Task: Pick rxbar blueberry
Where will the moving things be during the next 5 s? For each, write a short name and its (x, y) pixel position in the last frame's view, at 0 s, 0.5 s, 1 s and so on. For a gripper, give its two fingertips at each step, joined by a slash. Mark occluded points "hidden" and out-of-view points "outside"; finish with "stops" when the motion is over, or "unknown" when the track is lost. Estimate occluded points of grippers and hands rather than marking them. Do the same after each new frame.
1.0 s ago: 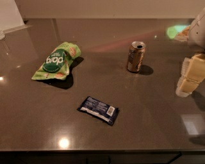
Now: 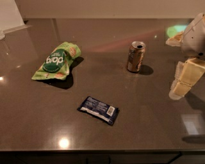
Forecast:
dark blue RXBAR blueberry bar: (98, 111) (98, 111) (98, 111) (98, 111) (98, 111) (98, 111) (98, 111) (98, 109) (97, 106) (104, 98) (106, 87)
robot gripper: (167, 43)/(172, 97) (150, 52)/(155, 106) (134, 60)/(137, 114) (120, 69)/(121, 122) (109, 76)/(110, 130) (106, 81)/(107, 130) (104, 85)/(103, 129) (102, 90)/(101, 125) (102, 96)/(100, 114) (108, 90)/(107, 103) (111, 79)/(110, 92)

